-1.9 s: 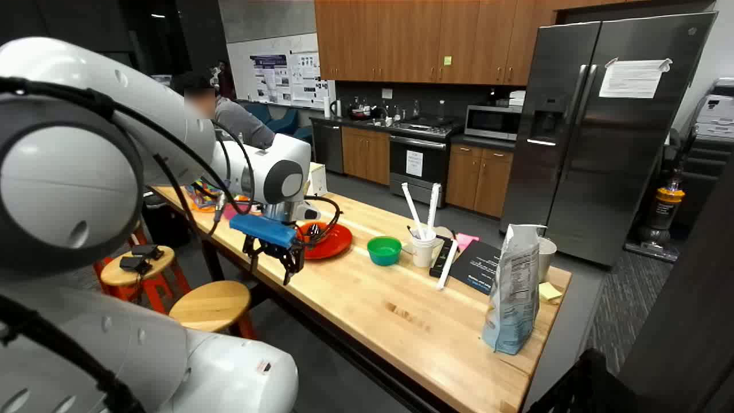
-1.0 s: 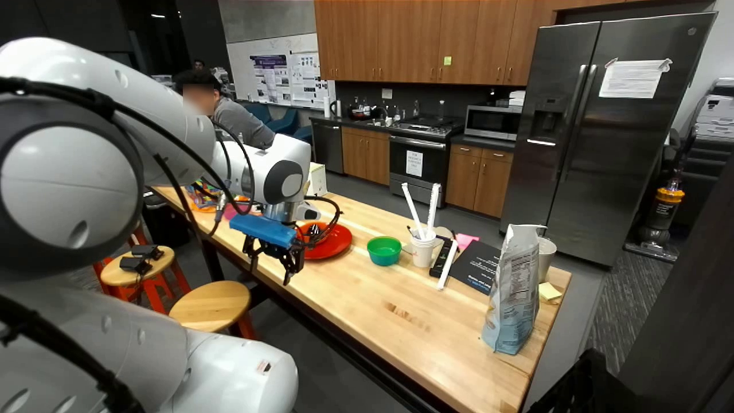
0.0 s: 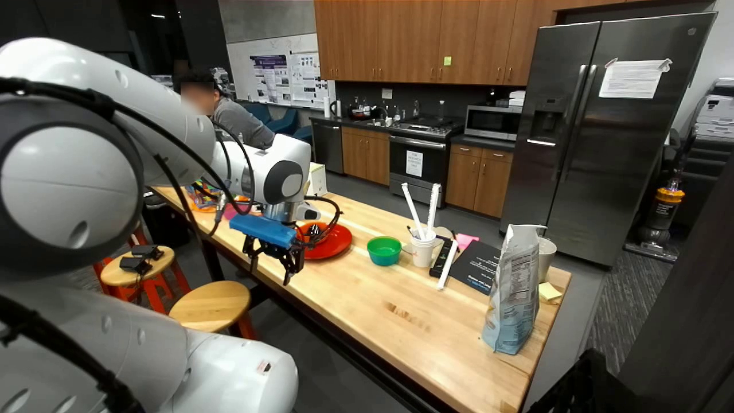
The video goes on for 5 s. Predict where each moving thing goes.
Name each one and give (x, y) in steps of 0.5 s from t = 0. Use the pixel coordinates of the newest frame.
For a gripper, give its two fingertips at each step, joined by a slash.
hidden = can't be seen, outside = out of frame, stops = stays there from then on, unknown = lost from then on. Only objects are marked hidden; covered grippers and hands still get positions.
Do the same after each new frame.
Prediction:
gripper: (286, 285)/(256, 273) (286, 285)/(256, 273) (286, 285)/(256, 273) (286, 285)/(256, 273) (286, 285)/(256, 273) (286, 285)/(256, 273) (286, 285)/(256, 273) (289, 282)/(258, 272) (304, 266)/(272, 262) (310, 252)/(280, 252) (313, 243)/(283, 244)

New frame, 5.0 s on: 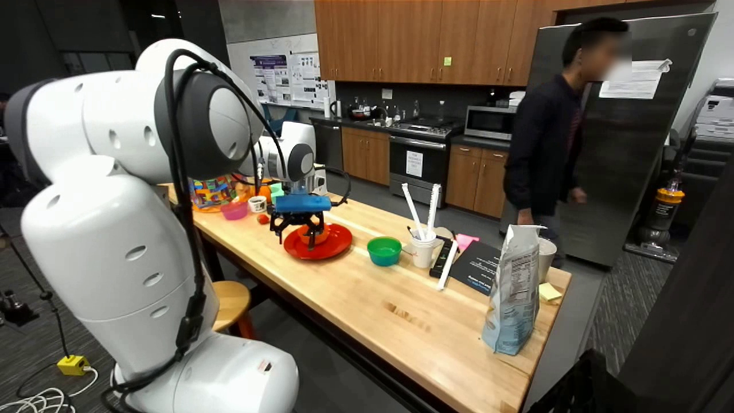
gripper: (313, 243)/(283, 244) (314, 237)/(285, 239) (325, 230)/(298, 233) (334, 228)/(308, 231) (327, 226)/(301, 228) (316, 235)/(289, 238) (317, 236)/(290, 238) (323, 235)/(297, 240) (315, 233)/(290, 239) (325, 233)/(302, 239) (340, 227)/(317, 232)

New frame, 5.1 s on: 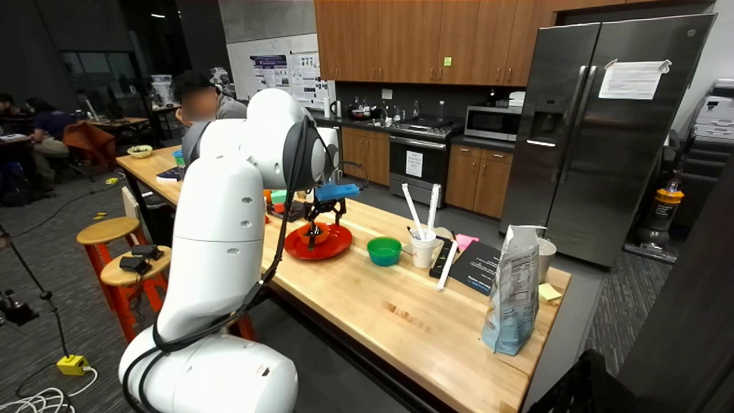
gripper: (337, 226)/(314, 230) (321, 223)/(299, 225) (315, 227)/(292, 228) (308, 229)/(284, 229) (306, 229)/(281, 229) (305, 229)/(281, 229) (305, 229)/(281, 229) (305, 232)/(281, 232) (311, 239)/(285, 240) (317, 239)/(292, 244) (321, 241)/(296, 248)

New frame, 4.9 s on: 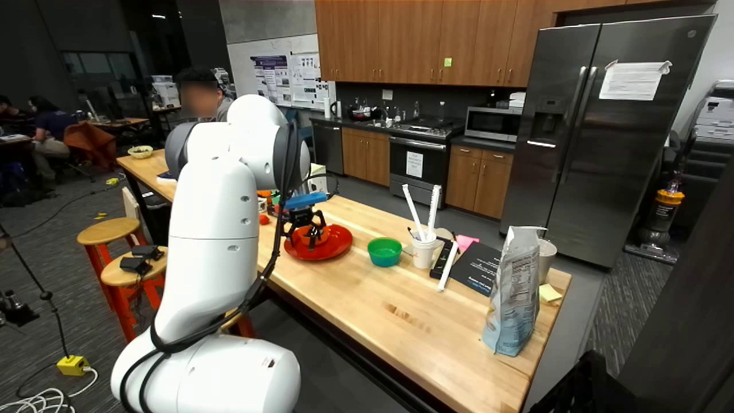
gripper: (319, 240)/(295, 247) (324, 245)/(300, 251) (328, 246)/(304, 252) (325, 249)/(308, 253) (318, 252)/(312, 253) (318, 251)/(312, 252) (323, 246)/(316, 248) (325, 236)/(319, 240) (331, 230)/(326, 234) (338, 232)/(333, 236) (339, 230)/(334, 235)

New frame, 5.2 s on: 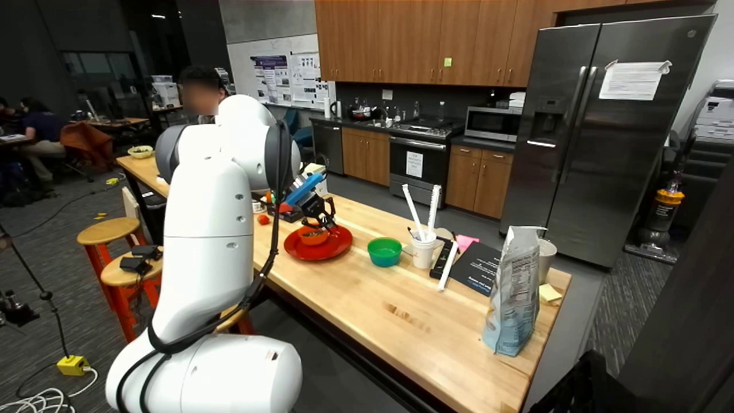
gripper: (338, 228)/(333, 232) (332, 220)/(327, 225) (327, 225)/(322, 229) (333, 222)/(329, 227) (334, 222)/(329, 227) (335, 225)/(331, 230) (339, 231)/(334, 235) (340, 232)/(335, 237) (330, 238)/(324, 241) (324, 246)/(318, 248) (325, 244)/(318, 246)

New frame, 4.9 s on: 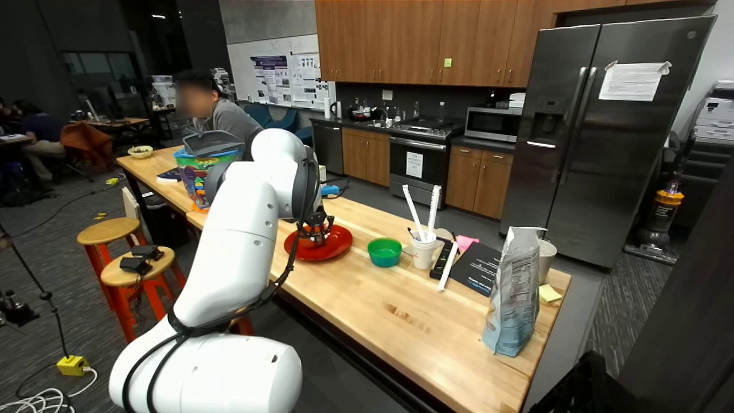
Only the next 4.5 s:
gripper: (325, 246)/(318, 247) (324, 236)/(318, 238) (323, 229)/(316, 231) (321, 228)/(314, 229) (317, 230)/(311, 232) (316, 233)/(309, 234) (316, 234)/(309, 235) (318, 232)/(312, 235) (324, 228)/(318, 232) (326, 224)/(320, 229)

